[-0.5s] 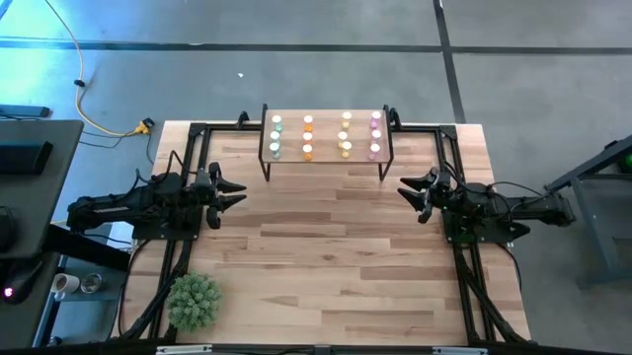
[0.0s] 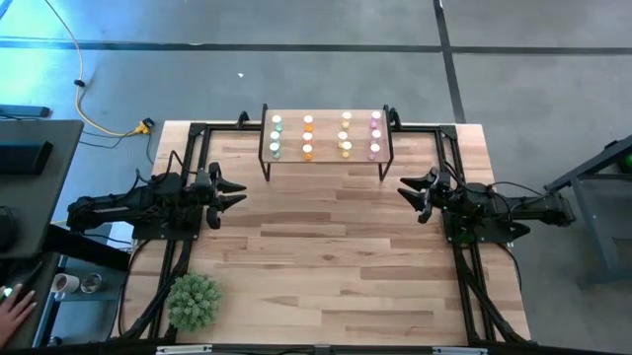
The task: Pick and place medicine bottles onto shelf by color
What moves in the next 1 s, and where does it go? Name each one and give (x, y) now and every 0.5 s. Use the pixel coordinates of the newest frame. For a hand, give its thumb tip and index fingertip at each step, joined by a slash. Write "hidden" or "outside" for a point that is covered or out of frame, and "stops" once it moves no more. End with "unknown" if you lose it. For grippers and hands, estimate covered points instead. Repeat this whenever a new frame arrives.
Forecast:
human hand: (0, 298)/(4, 287) (0, 282)/(17, 266) (0, 283)/(17, 268)

